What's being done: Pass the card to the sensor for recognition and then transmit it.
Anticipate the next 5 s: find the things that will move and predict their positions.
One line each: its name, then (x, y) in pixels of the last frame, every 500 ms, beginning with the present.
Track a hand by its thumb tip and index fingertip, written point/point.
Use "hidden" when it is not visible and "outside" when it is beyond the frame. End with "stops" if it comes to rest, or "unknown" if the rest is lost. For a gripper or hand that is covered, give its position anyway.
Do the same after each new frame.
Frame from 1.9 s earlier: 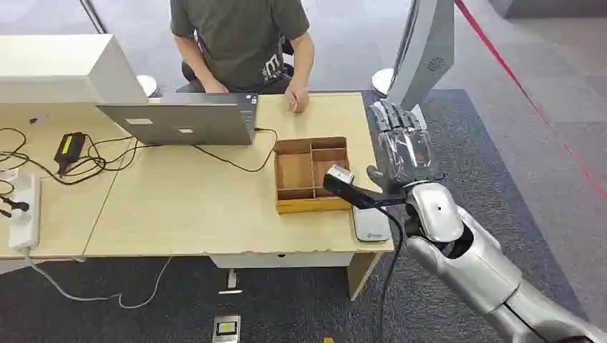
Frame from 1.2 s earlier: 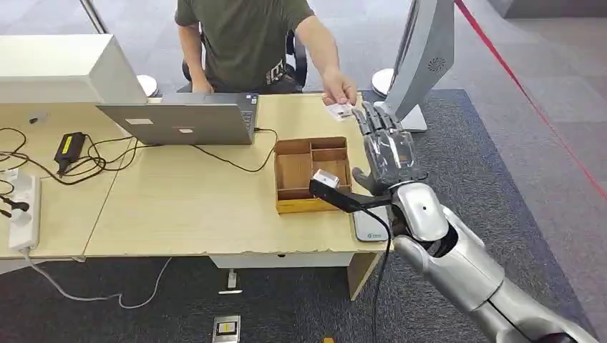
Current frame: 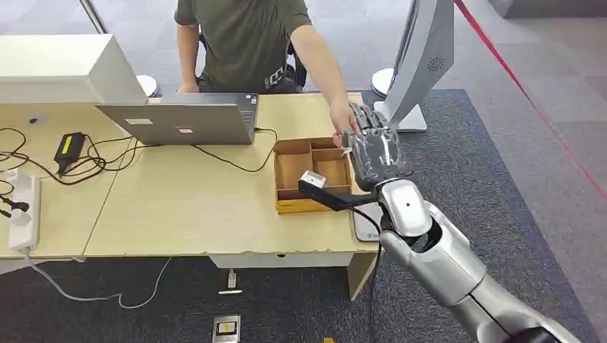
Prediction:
white ID card: (353, 150) hidden hidden hidden hidden (367, 207) (374, 212) (379, 215) (387, 199) (381, 160) hidden
robot hand: (346, 136)/(351, 125) (351, 140)/(356, 135) (366, 156)/(370, 150) (374, 167)/(377, 162) (369, 179)/(372, 173) (368, 188)/(371, 181) (377, 198)/(380, 191) (380, 204)/(384, 196) (385, 188)/(389, 179) (375, 148)/(378, 139) (356, 126)/(358, 118)
human hand on the left: (198, 92)/(193, 100) (211, 94)/(207, 101) (223, 95)/(219, 102) (229, 95)/(225, 102) (227, 95)/(224, 102) (226, 95)/(222, 102) (226, 95)/(222, 102) (226, 95)/(222, 102) (225, 95)/(221, 102) (224, 95)/(220, 102) (220, 95)/(216, 103)
human hand on the right: (337, 143)/(347, 144) (285, 91)/(286, 102) (277, 108)/(280, 117) (277, 108)/(280, 117) (277, 108)/(280, 117) (277, 108)/(280, 117) (277, 108)/(280, 117) (277, 108)/(280, 117) (277, 108)/(280, 117) (277, 108)/(280, 117) (283, 109)/(288, 116)

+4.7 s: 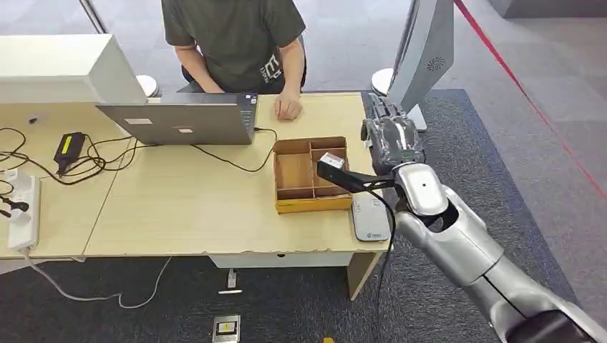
white ID card: (374, 141) hidden hidden hidden (289, 81) (294, 101) (297, 114) hidden hidden hidden hidden
robot hand: (365, 128)/(368, 120) (351, 125)/(352, 117) (336, 122)/(336, 113) (322, 118)/(321, 109) (279, 147)/(281, 102) (293, 158)/(309, 107) (337, 174)/(361, 124) (353, 185)/(377, 130) (345, 197)/(372, 138) (330, 216)/(352, 156) (327, 223)/(333, 167)
human hand on the left: (224, 95)/(220, 102) (217, 95)/(213, 103) (210, 95)/(206, 103) (203, 96)/(198, 103) (204, 96)/(199, 103) (204, 96)/(199, 103) (208, 95)/(203, 103) stops
human hand on the right: (277, 108)/(280, 117) (287, 110)/(293, 116) (297, 111)/(307, 114) (307, 113)/(321, 112) (292, 90)/(300, 95) (288, 96)/(294, 103) (289, 107)/(299, 119) (288, 109)/(298, 123) stops

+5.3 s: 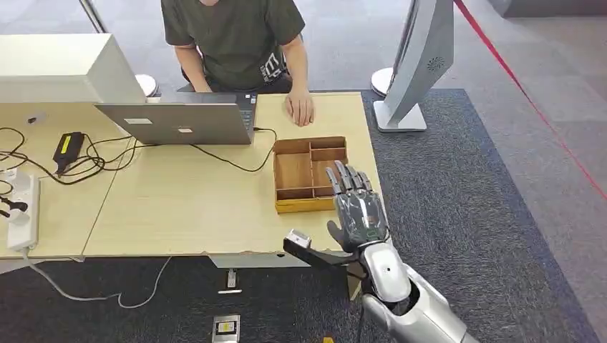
robot hand: (330, 223)/(328, 169) (328, 222)/(326, 168) (327, 219)/(323, 163) (325, 221)/(322, 168) (318, 224)/(313, 171) (321, 218)/(315, 166) (322, 214)/(315, 163) (325, 212)/(319, 168) (328, 209)/(323, 169) (332, 205)/(327, 170) (335, 203)/(331, 171)
human hand on the left: (212, 94)/(208, 102) (212, 94)/(208, 102) (212, 94)/(208, 102) (214, 93)/(209, 102) (214, 93)/(210, 101) (227, 72)/(218, 81) (230, 84)/(218, 99) (230, 86)/(217, 100) (236, 81)/(229, 95) (242, 77)/(241, 89) (241, 85)/(239, 93)
human hand on the right: (287, 111)/(297, 124) (287, 111)/(298, 125) (289, 110)/(299, 123) (287, 96)/(294, 106) (287, 106)/(294, 117) stops

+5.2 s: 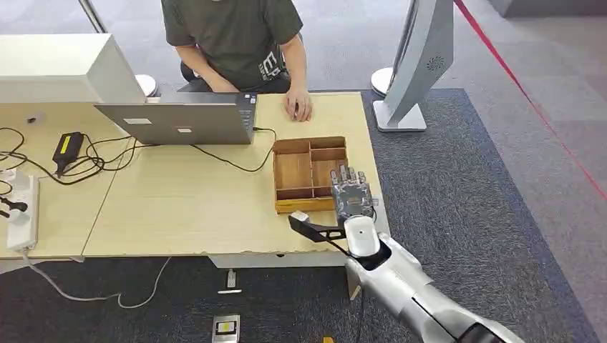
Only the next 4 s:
brown card: (332, 196) (329, 199) (324, 189) (318, 180) (313, 171) (314, 156) (315, 141) (318, 132) (315, 129)
robot hand: (337, 202)/(333, 171) (333, 202)/(332, 189) (328, 189)/(327, 175) (322, 177)/(321, 162) (317, 164)/(316, 149) (319, 148)/(318, 133) (322, 131)/(320, 118) (326, 123)/(325, 108) (322, 122)/(320, 106)
human hand on the right: (285, 107)/(292, 118) (285, 107)/(292, 118) (284, 107)/(291, 119) (282, 106)/(290, 120) (280, 106)/(288, 120) (281, 98)/(289, 108) (282, 89)/(289, 95) (291, 95)/(303, 101) (301, 119)/(314, 119)

